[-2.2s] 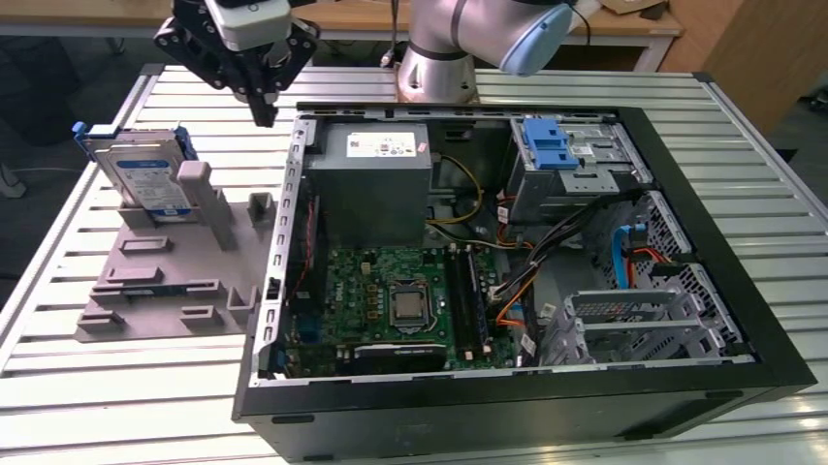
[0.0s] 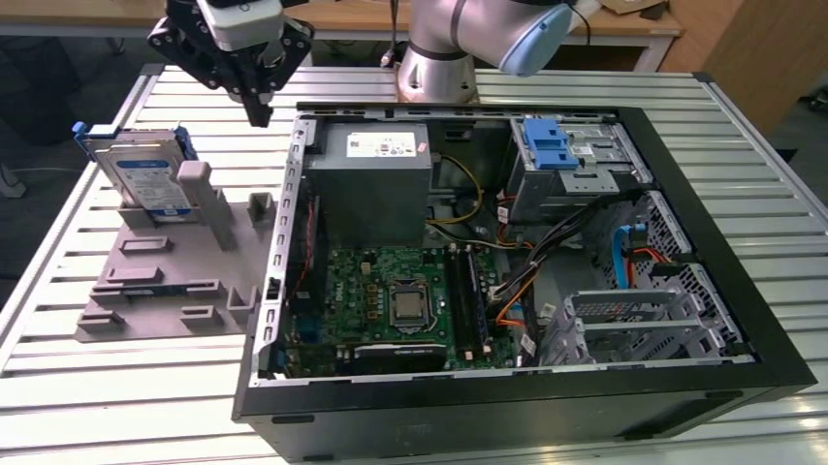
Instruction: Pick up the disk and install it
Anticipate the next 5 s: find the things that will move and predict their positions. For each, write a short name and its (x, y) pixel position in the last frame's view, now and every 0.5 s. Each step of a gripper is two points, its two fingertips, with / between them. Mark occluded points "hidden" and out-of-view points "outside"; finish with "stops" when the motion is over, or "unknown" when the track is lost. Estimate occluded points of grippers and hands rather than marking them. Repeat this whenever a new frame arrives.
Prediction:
black robot gripper: (255, 125)/(263, 125) (253, 125)/(261, 125) (252, 125)/(260, 125) (251, 125)/(258, 125) (249, 125)/(257, 125) (247, 125)/(255, 125) (246, 125)/(253, 125) (245, 125)/(253, 125) (243, 125)/(250, 125) (238, 125)/(245, 125) (230, 122)/(238, 122)

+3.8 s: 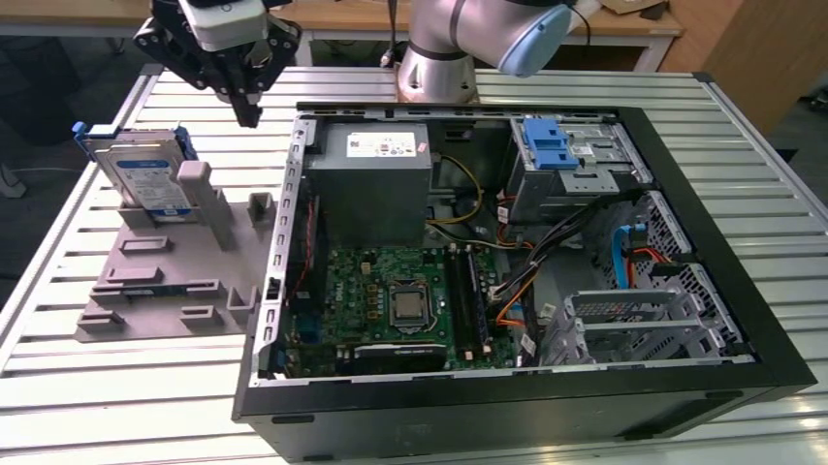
black robot gripper: (245, 125)/(252, 125) (240, 125)/(247, 125) (233, 124)/(241, 124) (225, 120)/(233, 120) (223, 120)/(231, 120) (222, 120)/(229, 120) (220, 120)/(228, 120) (215, 119)/(222, 119) (209, 119)/(217, 119) (201, 117)/(210, 117) (197, 116)/(206, 116)

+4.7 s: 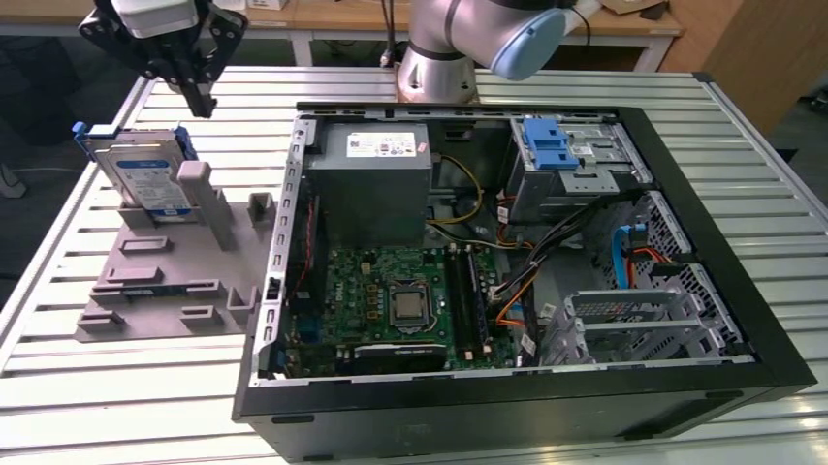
black robot gripper: (198, 116)/(207, 116) (196, 116)/(205, 116) (193, 115)/(202, 115) (191, 115)/(200, 115) (189, 115)/(198, 115) (177, 114)/(186, 114) (162, 112)/(171, 112) (144, 110)/(153, 110) (126, 109)/(135, 109) (108, 112)/(117, 112) (96, 113)/(105, 113)

